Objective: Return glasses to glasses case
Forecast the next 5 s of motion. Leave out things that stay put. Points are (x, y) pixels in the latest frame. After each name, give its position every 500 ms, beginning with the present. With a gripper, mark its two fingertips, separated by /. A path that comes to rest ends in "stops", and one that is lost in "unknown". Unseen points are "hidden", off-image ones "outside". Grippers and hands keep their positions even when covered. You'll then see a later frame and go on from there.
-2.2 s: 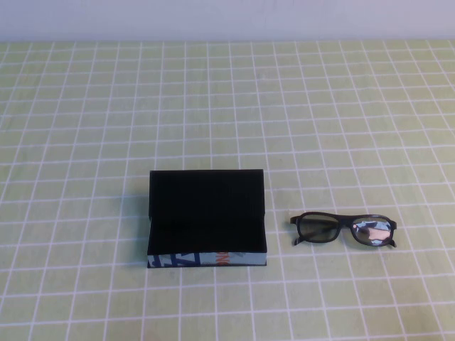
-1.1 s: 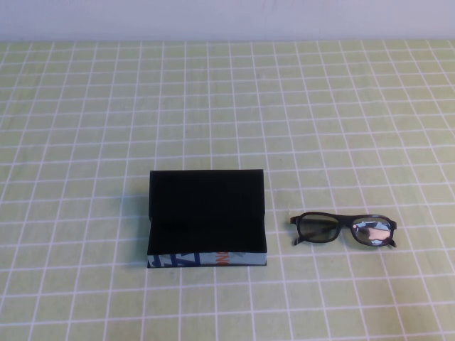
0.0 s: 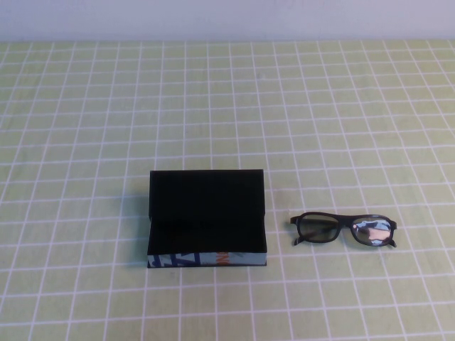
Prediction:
black-framed glasses: (343, 229) (343, 229) (343, 229) (343, 229) (344, 228) (348, 226) (319, 224) (268, 223) (217, 223) (207, 228) (207, 234)
robot's right gripper: outside outside (400, 132)/(400, 132) (352, 186)/(360, 169) (342, 225)/(349, 206) (344, 231)/(345, 228) (339, 191)/(340, 190) (251, 189)/(251, 187) (206, 220)/(206, 218) (204, 221)/(204, 219) (207, 231)/(207, 227)

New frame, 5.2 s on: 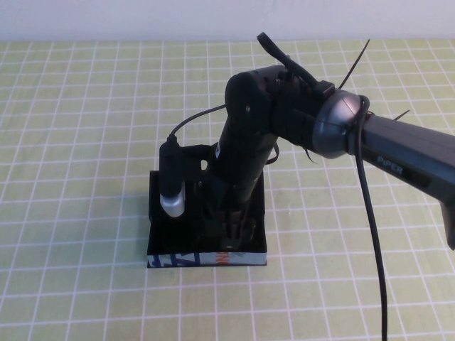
robot's left gripper: outside outside outside outside outside outside (3, 145)/(4, 145) (104, 212)/(104, 212) (129, 253)/(129, 253) (156, 274)/(156, 274) (216, 269)/(216, 269)
robot's right gripper: (208, 233)/(207, 225) (195, 197)/(195, 191) (210, 116)/(210, 116) (260, 47)/(260, 47) outside outside (388, 44)/(388, 44) (335, 108)/(335, 108) (283, 115)/(283, 115) (278, 129)/(278, 129) (268, 127)/(268, 127)

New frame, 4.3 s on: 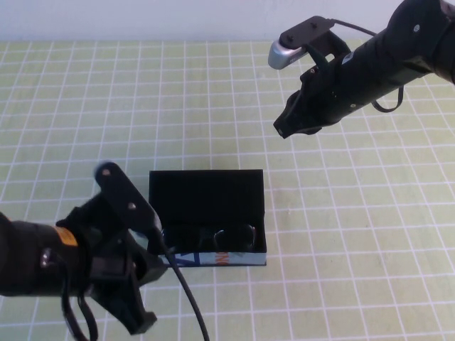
black patterned glasses case: (207, 218) (207, 218) (207, 220) (207, 221) (207, 222) (207, 222) (207, 222) (207, 222) (207, 228) (206, 238) (206, 241)
robot's left gripper: (164, 269)/(164, 269) (201, 266)/(201, 266) (212, 264)/(212, 264) (210, 261)/(210, 261) (210, 262)/(210, 262) (216, 267)/(216, 267) (208, 260)/(208, 260) (204, 278)/(204, 278) (200, 267)/(200, 267) (200, 266)/(200, 266) (202, 315)/(202, 315)
robot's right gripper: (279, 129)/(279, 129) (273, 128)/(273, 128) (256, 149)/(256, 149) (236, 162)/(236, 162) (229, 175)/(229, 175) (225, 177)/(225, 177) (224, 178)/(224, 178) (224, 178)/(224, 178) (217, 181)/(217, 181) (198, 207)/(198, 207) (211, 245)/(211, 245)

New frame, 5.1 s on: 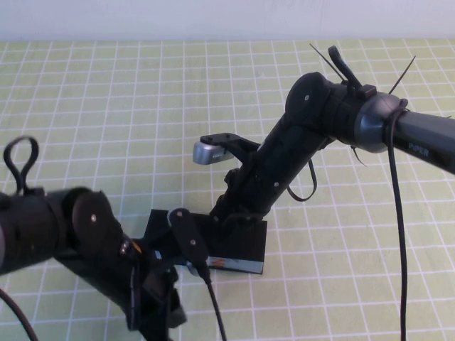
robot's left gripper: (189, 321)/(189, 321) (101, 198)/(102, 199) (66, 201)/(66, 201) (11, 269)/(12, 269) (3, 279)/(3, 280) (3, 282)/(3, 282) outside outside outside outside outside
robot's right gripper: (212, 244)/(212, 244) (271, 166)/(271, 166) (403, 92)/(403, 92) outside outside stops

